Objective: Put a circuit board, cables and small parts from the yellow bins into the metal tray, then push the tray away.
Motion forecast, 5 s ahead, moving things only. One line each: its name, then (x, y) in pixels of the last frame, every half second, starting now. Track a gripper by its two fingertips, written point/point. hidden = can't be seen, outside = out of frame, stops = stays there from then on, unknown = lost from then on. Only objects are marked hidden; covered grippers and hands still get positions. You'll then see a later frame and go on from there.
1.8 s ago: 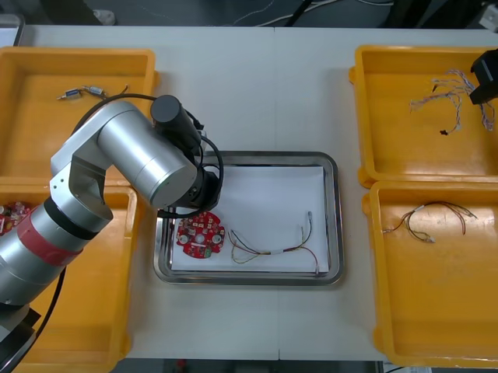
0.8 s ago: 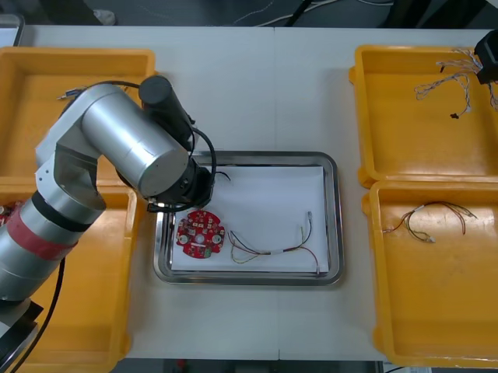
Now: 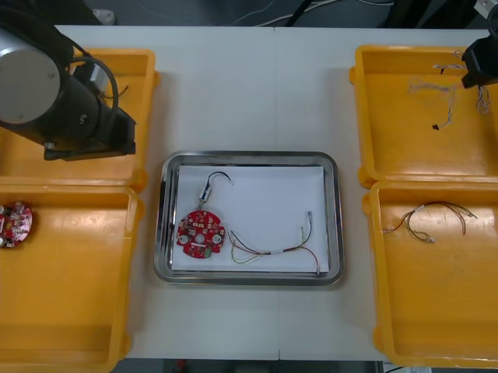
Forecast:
white twisted cable bundle: (468, 80) (439, 117) (438, 117) (438, 117) (438, 117) (438, 117) (438, 117) (438, 117) (437, 118) (442, 120) (443, 127)
white twisted cable bundle: (438, 99) (425, 120) stops
robot's left gripper: (135, 152)/(108, 156) (74, 144)/(46, 147) (63, 140)/(36, 145) (67, 122)/(40, 126) (82, 112)/(57, 115) (106, 118)/(82, 121) (108, 126)/(84, 128) (107, 126)/(83, 128) (107, 131)/(84, 133) (111, 139)/(88, 142) (106, 143)/(100, 144)
robot's right gripper: (467, 85)/(476, 83) (458, 87)/(484, 82) (445, 78)/(471, 72) (435, 84)/(459, 81) (438, 96)/(462, 95) (446, 105)/(470, 104) (442, 110)/(466, 108) (432, 111)/(456, 109) (430, 119)/(453, 117) (439, 119)/(440, 119) (436, 125)/(437, 125)

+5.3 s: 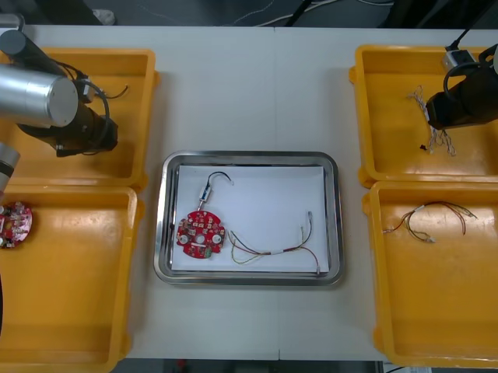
small brass solenoid with wire: (97, 140) (78, 139) (45, 126) (26, 144) (21, 148) (21, 151) (21, 153) stops
white twisted cable bundle: (444, 125) (457, 122) (476, 122) (457, 108) (421, 115) (383, 142) (345, 169) (308, 189) (286, 194) stops
robot's left gripper: (106, 144)/(99, 145) (91, 147)/(84, 147) (60, 131)/(52, 131) (40, 153)/(32, 153) (28, 164)/(20, 164) (28, 169)/(20, 168) stops
robot's right gripper: (436, 123)/(436, 123) (448, 118)/(449, 118) (471, 120)/(471, 120) (456, 99)/(457, 98) (414, 109)/(415, 108) (374, 146)/(374, 146) (334, 162)/(334, 161) (299, 189)/(299, 188) (274, 194)/(274, 193) (283, 193)/(283, 192) (276, 199)/(278, 179)

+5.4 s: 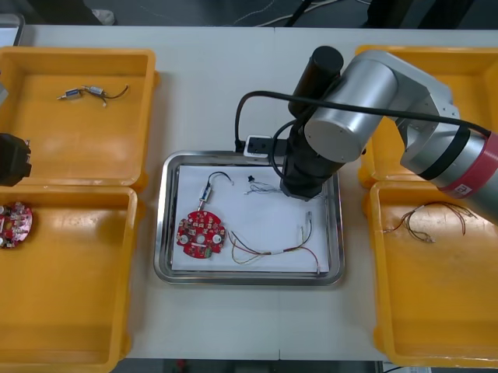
robot's left gripper: (27, 171)/(18, 170) (26, 171)/(18, 170) (28, 168)/(19, 167) (35, 170)/(27, 169) (45, 174)/(37, 173) (85, 195)/(77, 194) (141, 190)/(133, 189) (180, 183)/(172, 183) (216, 195)/(208, 194) (223, 204)/(216, 204) (224, 201)/(216, 201)
robot's right gripper: (287, 193)/(291, 170) (307, 165)/(315, 142) (344, 125)/(361, 108) (383, 118)/(407, 109) (442, 138)/(471, 137) (484, 160)/outside (486, 170)/outside stops

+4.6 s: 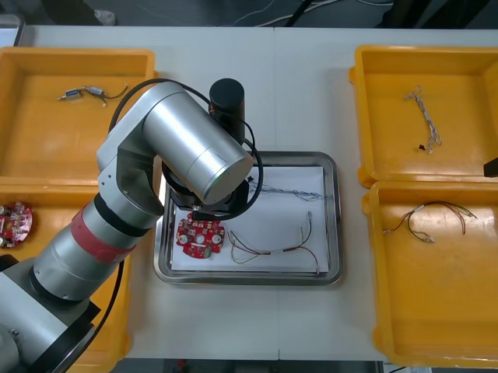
robot's left gripper: (221, 206)/(213, 205) (225, 200)/(218, 199) (234, 198)/(227, 197) (236, 201)/(229, 201) (234, 200)/(228, 199) (234, 199)/(227, 198) (243, 200)/(219, 197) (243, 197)/(217, 195) (203, 164)/(175, 164) (122, 138)/(93, 140) (55, 144)/(25, 140)

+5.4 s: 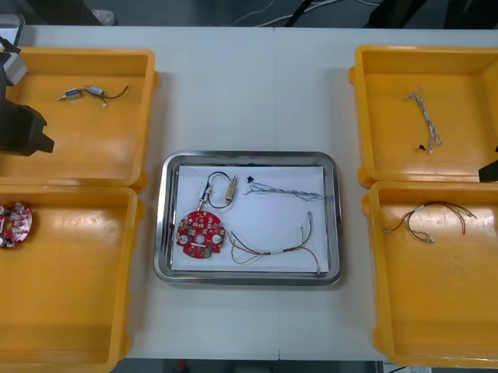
robot's right gripper: (481, 179)/outside (431, 211)/(458, 205) (380, 231)/(402, 216) (331, 238)/(347, 216) (300, 246)/(311, 221) (267, 267)/(274, 240) (253, 282)/(257, 254) (251, 293)/(253, 266) (251, 294)/(253, 266) stops

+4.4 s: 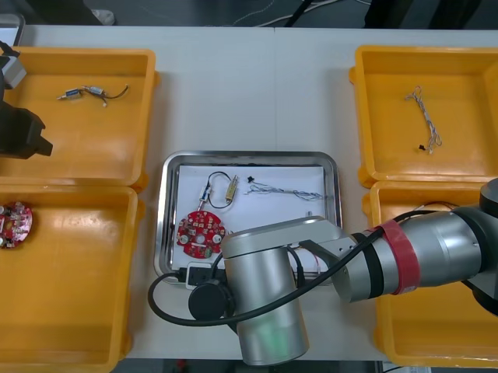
metal tray with white paper liner: (249, 218) (249, 218) (249, 218) (249, 218) (250, 218) (254, 213) (258, 203) (256, 192) (254, 180) (253, 163) (256, 147)
round red circuit board: (201, 234) (201, 234) (201, 234) (201, 234) (202, 234) (206, 229) (210, 219) (209, 208) (207, 196) (208, 180) (212, 163)
multicolored wire harness: (275, 245) (275, 245) (275, 245) (275, 245) (275, 244) (279, 240) (283, 230) (281, 219) (278, 207) (279, 190) (282, 174)
small blue solenoid with wire: (210, 188) (210, 188) (210, 188) (210, 188) (211, 188) (216, 184) (220, 174) (218, 164) (216, 154) (216, 138) (220, 123)
small brass solenoid with wire: (226, 193) (226, 193) (226, 193) (226, 193) (228, 192) (233, 188) (237, 179) (235, 168) (233, 157) (232, 142) (236, 127)
white twisted cable bundle: (285, 190) (285, 190) (285, 190) (285, 190) (286, 190) (290, 187) (293, 178) (291, 167) (288, 156) (288, 139) (290, 125)
robot's right gripper: (250, 292)/(252, 265) (248, 294)/(250, 267) (250, 295)/(252, 268) (249, 290)/(251, 264) (245, 287)/(246, 274) (249, 281)/(250, 274) (257, 270)/(257, 263) (255, 254)/(256, 248) (250, 241)/(250, 235) (249, 222)/(250, 216) (252, 205)/(253, 199)

